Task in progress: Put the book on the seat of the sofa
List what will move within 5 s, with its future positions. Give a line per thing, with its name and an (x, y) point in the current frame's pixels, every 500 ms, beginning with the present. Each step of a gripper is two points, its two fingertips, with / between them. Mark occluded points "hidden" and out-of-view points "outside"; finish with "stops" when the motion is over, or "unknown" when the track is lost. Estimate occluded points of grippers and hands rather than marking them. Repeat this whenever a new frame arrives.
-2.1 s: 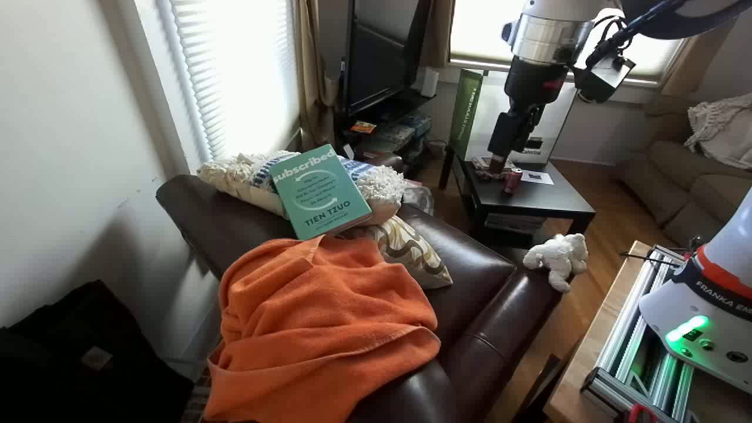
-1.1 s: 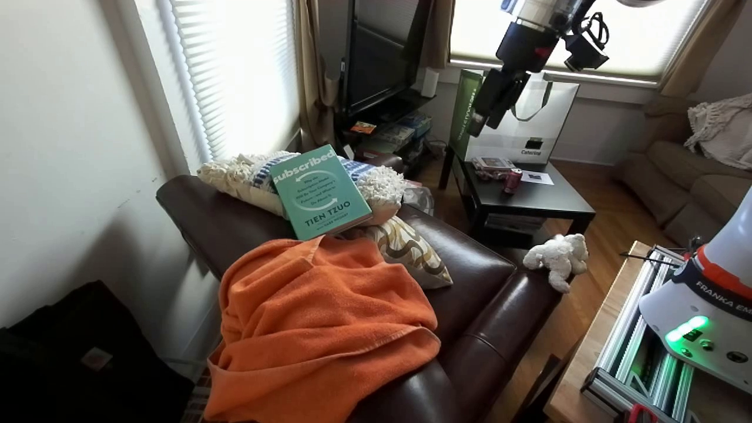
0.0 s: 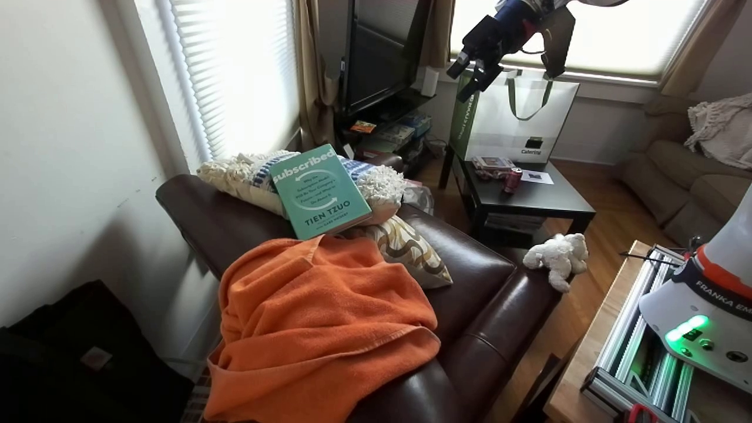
teal book: (321, 193) (321, 193) (321, 193) (321, 193) (321, 193) (321, 193) (321, 193) (321, 193) (321, 193) (329, 185) (352, 161)
gripper: (459, 101)/(451, 80) (442, 112)/(432, 87) (413, 145)/(399, 125) (408, 145)/(393, 126) (397, 141)/(383, 122) (377, 155)/(366, 138) (360, 170)/(351, 154) (346, 174)/(337, 158) (340, 181)/(331, 164) (334, 184)/(330, 177) (324, 163)/(322, 157)

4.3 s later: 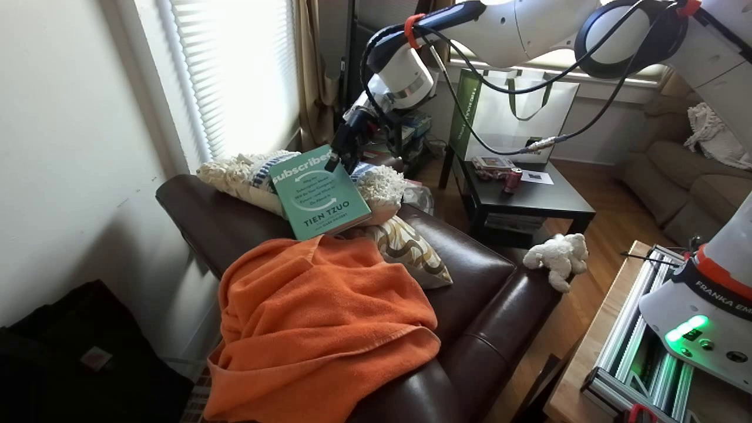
teal book: (321, 193) (344, 169) (368, 146) (396, 130) (427, 140) (457, 149) (484, 161) (486, 186) (487, 212) (480, 226) (469, 235)
gripper: (336, 184)/(330, 173) (328, 175)/(325, 170) (341, 123)/(341, 114) (407, 118)/(405, 109) (446, 135)/(443, 126) (496, 159)/(493, 151) (505, 152)/(503, 144) (502, 162)/(499, 154) (504, 198)/(498, 193) (485, 220)/(477, 215) (477, 248)/(468, 244)

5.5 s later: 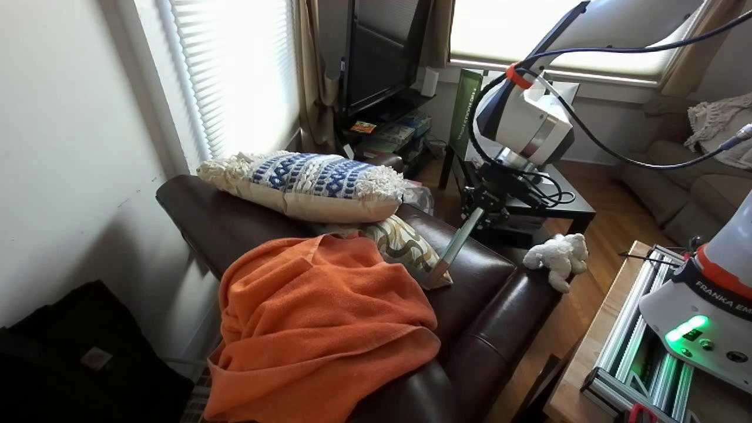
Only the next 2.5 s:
teal book: (457, 246) (459, 248) (454, 267) (446, 272) (435, 271) (460, 297)
gripper: (470, 234)/(461, 229) (474, 234)/(467, 229) (472, 253)/(465, 248) (461, 259)/(454, 255) (447, 252)/(429, 241) (452, 231)/(428, 214)

